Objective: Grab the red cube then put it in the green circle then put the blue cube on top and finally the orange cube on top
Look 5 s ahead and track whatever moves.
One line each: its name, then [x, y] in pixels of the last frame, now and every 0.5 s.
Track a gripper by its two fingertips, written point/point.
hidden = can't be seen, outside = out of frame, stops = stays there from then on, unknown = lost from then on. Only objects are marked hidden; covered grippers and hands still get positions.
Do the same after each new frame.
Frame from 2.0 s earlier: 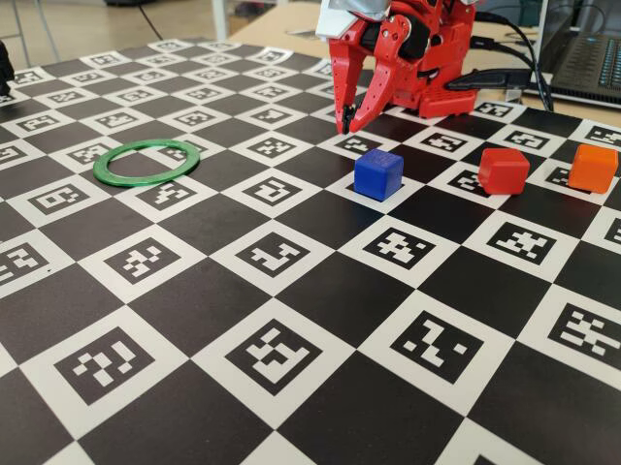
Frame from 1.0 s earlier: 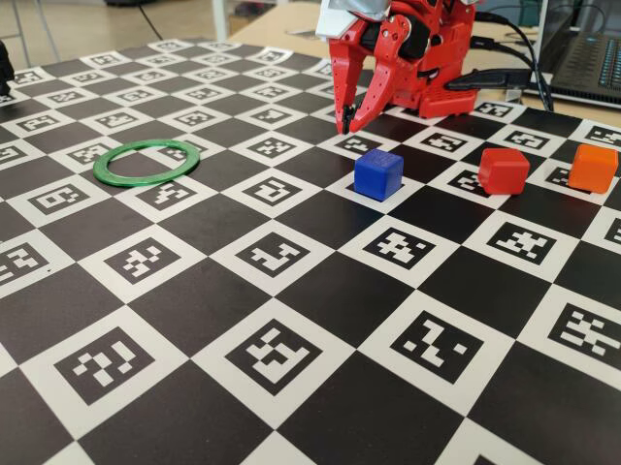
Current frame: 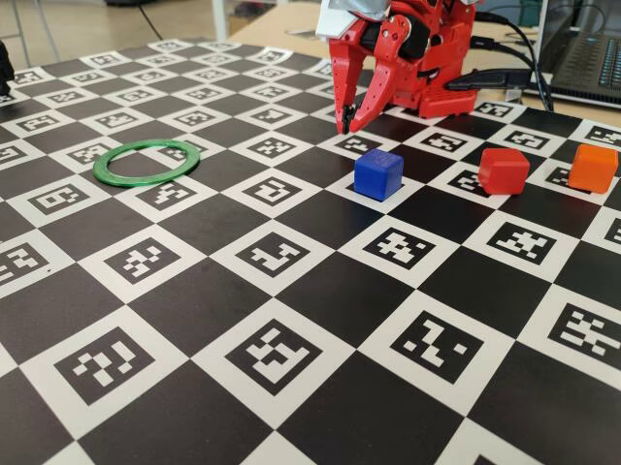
red robot gripper: [352, 132]/[342, 133] [353, 132]/[342, 133] [355, 125]/[344, 127] [349, 76]/[342, 77] [366, 9]/[362, 7] outside outside [498, 28]/[492, 41] [473, 140]/[494, 108] [488, 186]/[499, 146] [504, 192]/[505, 155]

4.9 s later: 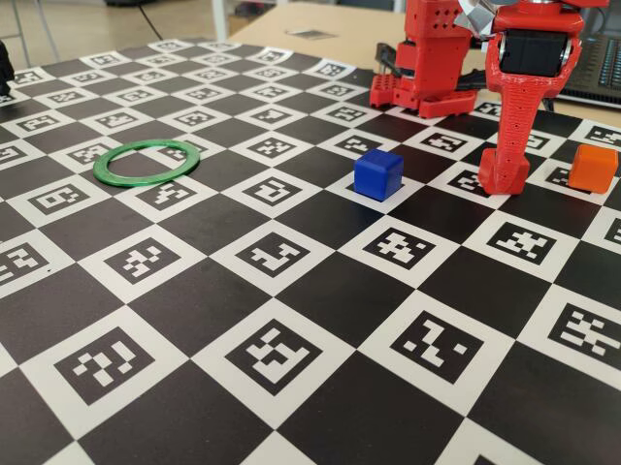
red cube: [504, 171] [504, 171] [504, 171] [504, 171] [504, 171] [504, 171] [492, 141] [449, 97] [301, 15] [236, 18] [166, 65]
red robot gripper: [502, 192]/[505, 155] [510, 196]/[502, 159] [504, 205]/[491, 167] [519, 204]/[497, 167] [526, 204]/[501, 166] [517, 199]/[501, 167] [503, 167]/[489, 139] [455, 120]/[449, 96] [291, 31]/[311, 13] [219, 35]/[251, 17] [147, 82]/[187, 66]

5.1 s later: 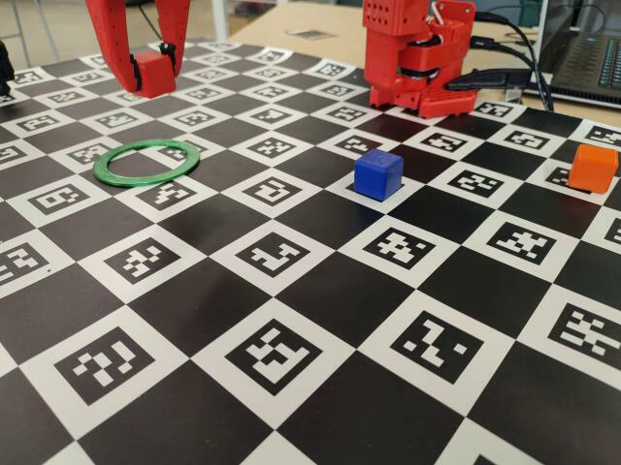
red cube: [152, 75] [138, 96] [145, 120] [150, 132] [150, 136] [150, 142] [146, 142] stops
red robot gripper: [132, 92]/[174, 76] [116, 112]/[159, 97] [123, 137]/[164, 121] [130, 149]/[171, 132] [129, 152]/[171, 136] [129, 158]/[171, 141] [125, 158]/[166, 142] stops

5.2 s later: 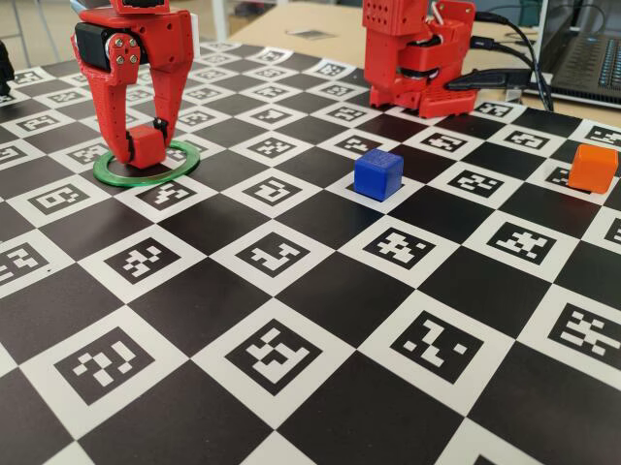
red robot gripper: [125, 163]/[166, 146] [111, 165]/[173, 144] [86, 114]/[170, 101] [62, 36]/[159, 40] outside outside [374, 37]/[430, 39] [378, 105]/[432, 91] [364, 143]/[422, 121] [340, 159]/[405, 137] [337, 174]/[400, 151]

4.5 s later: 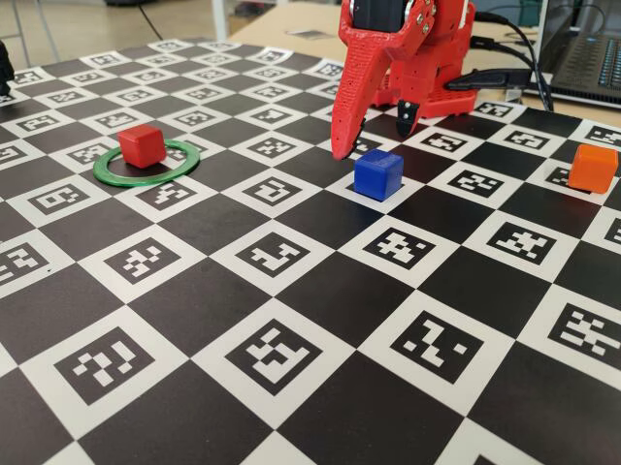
blue cube: [378, 174] [378, 174] [378, 174] [378, 174] [378, 174] [378, 174] [382, 172] [369, 144] [276, 68] [196, 58] [157, 69]
red robot gripper: [340, 159]/[405, 137] [337, 174]/[400, 151] [335, 188]/[396, 164] [338, 194]/[400, 167] [345, 196]/[402, 170] [345, 196]/[398, 169] [369, 190]/[396, 169] [355, 163]/[382, 140] [260, 84]/[293, 65] [177, 72]/[215, 57] [135, 83]/[177, 70]

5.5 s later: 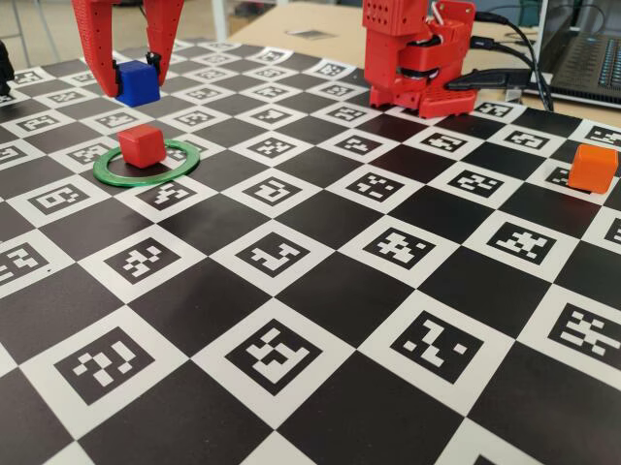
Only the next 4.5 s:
blue cube: [137, 83] [122, 93] [119, 94] [124, 97] [134, 105] [135, 115] stops
red robot gripper: [113, 97]/[158, 84] [97, 106]/[145, 94] [94, 107]/[142, 96] [100, 111]/[146, 99] [111, 118]/[155, 106] [111, 128]/[155, 116] [112, 130]/[156, 117] [113, 132]/[162, 117] [111, 117]/[175, 98] [92, 31]/[171, 28]

